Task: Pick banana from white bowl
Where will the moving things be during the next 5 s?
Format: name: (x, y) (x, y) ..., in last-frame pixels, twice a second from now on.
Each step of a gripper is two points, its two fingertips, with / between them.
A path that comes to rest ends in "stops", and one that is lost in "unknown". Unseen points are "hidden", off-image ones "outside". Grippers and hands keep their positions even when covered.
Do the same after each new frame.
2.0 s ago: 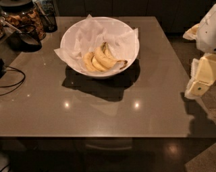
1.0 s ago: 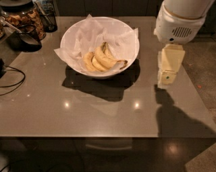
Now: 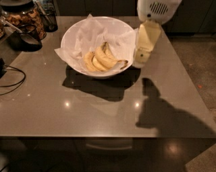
robot gripper: (137, 66)/(139, 47) (123, 60)/(125, 41) (116, 60)/(119, 42) (112, 60)/(115, 44) (109, 60)/(112, 44) (107, 60)/(110, 45) (105, 61)/(109, 45) (103, 62)/(108, 47) (101, 64)/(108, 49) (101, 66)/(108, 51) (101, 68)/(108, 54)

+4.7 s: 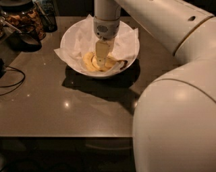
yellow banana: (105, 59) (105, 59) (105, 59) (105, 59) (105, 59) (109, 57) (109, 54) (107, 50) (107, 45) stops
robot gripper: (101, 67)/(108, 52) (101, 68)/(108, 55) (102, 68)/(107, 57) (103, 67)/(107, 59) (103, 67)/(106, 60) (110, 64)/(111, 57) (111, 60)/(111, 53) (109, 55)/(108, 49) (109, 52)/(106, 47) (109, 51)/(106, 46) (108, 51)/(105, 46)

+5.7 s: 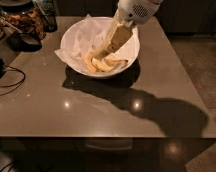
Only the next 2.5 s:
yellow banana: (105, 44) (105, 43) (106, 45) (113, 49) (110, 50) (110, 56)
robot gripper: (108, 51)/(104, 46) (107, 51)/(103, 46) (108, 53)/(104, 48) (114, 59)/(110, 53) (111, 59)/(107, 54) (111, 66)/(107, 60)

